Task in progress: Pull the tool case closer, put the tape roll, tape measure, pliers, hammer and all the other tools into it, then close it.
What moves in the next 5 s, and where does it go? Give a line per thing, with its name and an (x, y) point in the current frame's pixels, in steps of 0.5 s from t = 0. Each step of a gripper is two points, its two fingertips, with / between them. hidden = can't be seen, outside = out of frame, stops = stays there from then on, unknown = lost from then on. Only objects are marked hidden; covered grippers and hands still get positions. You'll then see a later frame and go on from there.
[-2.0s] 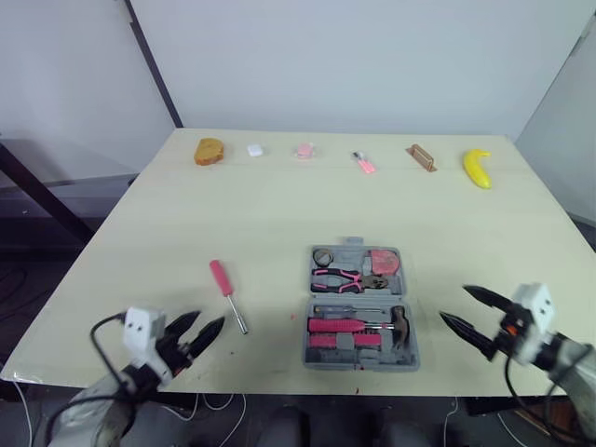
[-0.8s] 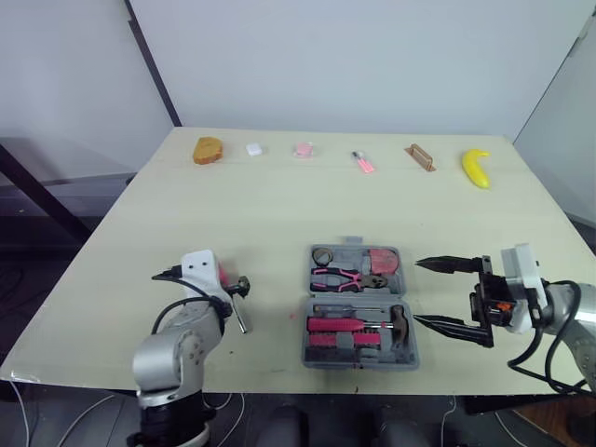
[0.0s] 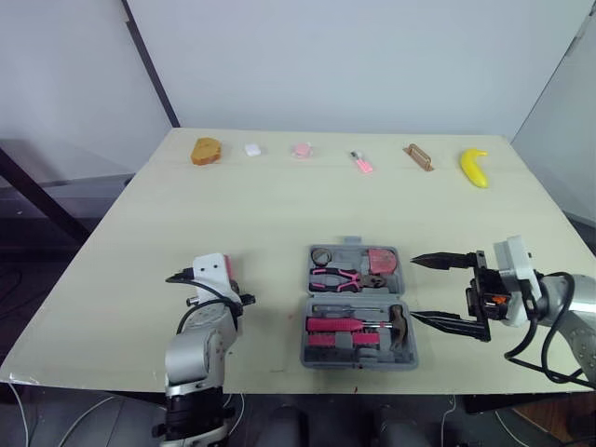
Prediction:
pink-handled screwdriver: (229, 295) (239, 314) (245, 328) (244, 331) (245, 330) (246, 329) (241, 326) (210, 311) (241, 302) (255, 302) (259, 302)
left gripper: (223, 290)/(235, 287) (235, 306)/(247, 305) (238, 319)/(262, 320) (232, 320)/(272, 323) (234, 312)/(272, 315) (237, 305)/(271, 306) (241, 301)/(255, 302) (201, 302)/(212, 296) (245, 296)/(249, 299) (253, 299)/(263, 299) (240, 312)/(267, 314)
right gripper: (410, 260)/(410, 313) (410, 264)/(407, 317) (409, 270)/(406, 322) (410, 274)/(407, 327) (413, 276)/(407, 329) (416, 278)/(408, 332) (419, 278)/(408, 333) (418, 275)/(410, 331) (417, 277)/(413, 334) (418, 278)/(416, 337) (422, 281)/(422, 338)

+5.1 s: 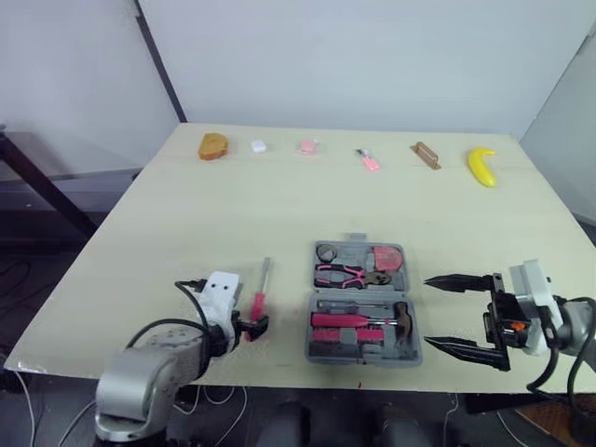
pink-handled screwdriver: (259, 302) (259, 302) (257, 300) (289, 328) (327, 354) (347, 350) (356, 350) (359, 344) (361, 348) stops
left gripper: (237, 315)/(268, 318) (244, 309)/(274, 307) (249, 302)/(264, 301) (286, 322)/(294, 335) (320, 343)/(323, 364) (342, 344)/(344, 359) (353, 345)/(354, 358) (359, 340)/(360, 353) (362, 345)/(364, 357) (360, 338)/(362, 358) (356, 329)/(359, 357)
right gripper: (423, 282)/(423, 338) (425, 281)/(427, 336) (425, 271)/(423, 325) (439, 276)/(435, 328) (471, 289)/(462, 343) (478, 291)/(465, 344) (480, 294)/(466, 346) (481, 297)/(466, 349) (485, 299)/(470, 351) (486, 300)/(472, 353) (485, 301)/(473, 356)

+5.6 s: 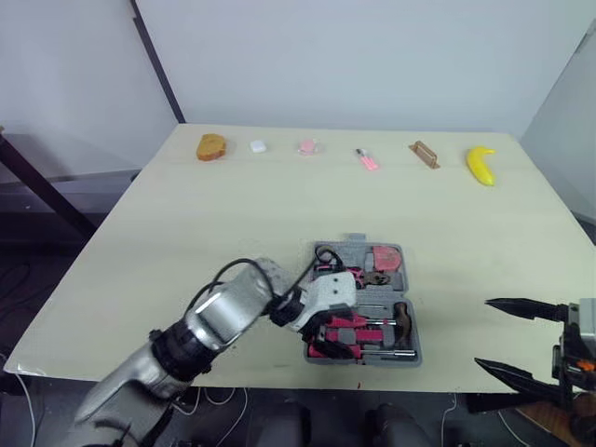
left gripper: (352, 317)/(355, 356) (355, 330)/(357, 356) (357, 342)/(358, 356) (337, 340)/(341, 348) (283, 315)/(294, 325) (243, 293)/(259, 305) (260, 287)/(271, 300) (284, 292)/(285, 295) (305, 292)/(306, 295) (314, 294)/(314, 297) (314, 300)/(314, 303)
right gripper: (484, 302)/(474, 359) (483, 303)/(472, 360) (482, 305)/(470, 361) (482, 305)/(468, 356) (484, 304)/(464, 343) (480, 302)/(458, 330) (455, 296)/(442, 315) (428, 299)/(427, 303) (411, 297)/(411, 300) (401, 297)/(401, 300) (401, 301)/(401, 304)

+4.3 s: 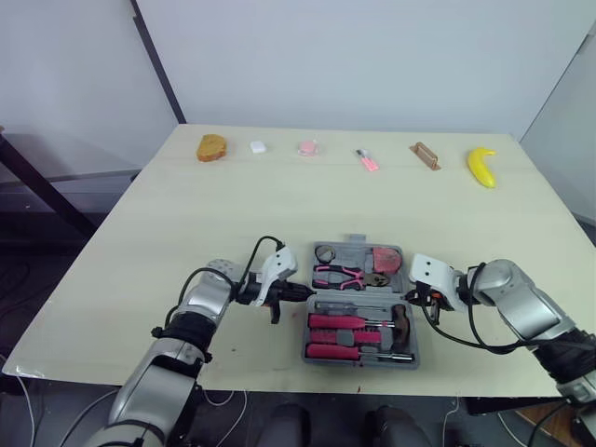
pink-handled screwdriver: (358, 354) (358, 360) (358, 370) (356, 378) (355, 379) (354, 379) (354, 379) (354, 379) (352, 378) (349, 376) (347, 375)
grey tool case: (359, 306) (359, 311) (359, 318) (358, 325) (356, 326) (356, 326) (356, 326) (356, 326) (352, 325) (348, 324) (346, 321)
left gripper: (315, 291)/(315, 294) (314, 298)/(314, 300) (313, 305)/(313, 307) (312, 310)/(312, 313) (310, 312)/(310, 314) (308, 314)/(308, 317) (307, 318)/(307, 321) (305, 321)/(306, 324) (309, 333)/(310, 336) (315, 346)/(315, 349) (317, 351)/(317, 355)
right gripper: (401, 296)/(401, 299) (401, 299)/(401, 302) (401, 306)/(401, 309) (401, 313)/(401, 315) (400, 314)/(400, 317) (407, 307)/(404, 313) (419, 296)/(409, 306) (430, 285)/(414, 300) (409, 284)/(399, 296) (381, 285)/(380, 291) (369, 282)/(371, 286)

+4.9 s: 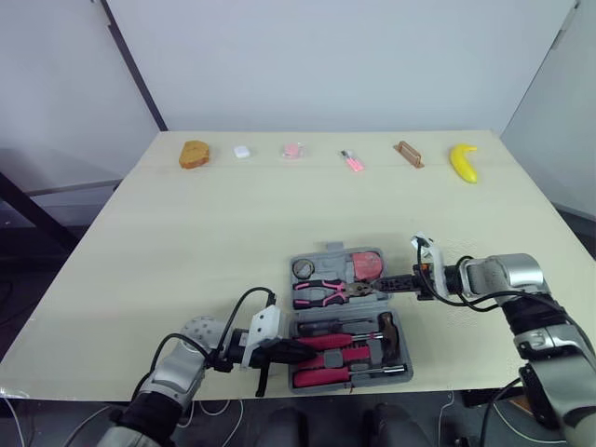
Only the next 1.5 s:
grey tool case: (346, 321) (345, 319) (348, 336) (351, 348)
left gripper: (318, 351)/(318, 355) (317, 352)/(317, 356) (272, 367)/(273, 371) (265, 299)/(267, 303)
right gripper: (369, 282)/(371, 287) (369, 279)/(371, 284) (393, 281)/(394, 289) (403, 278)/(394, 306)

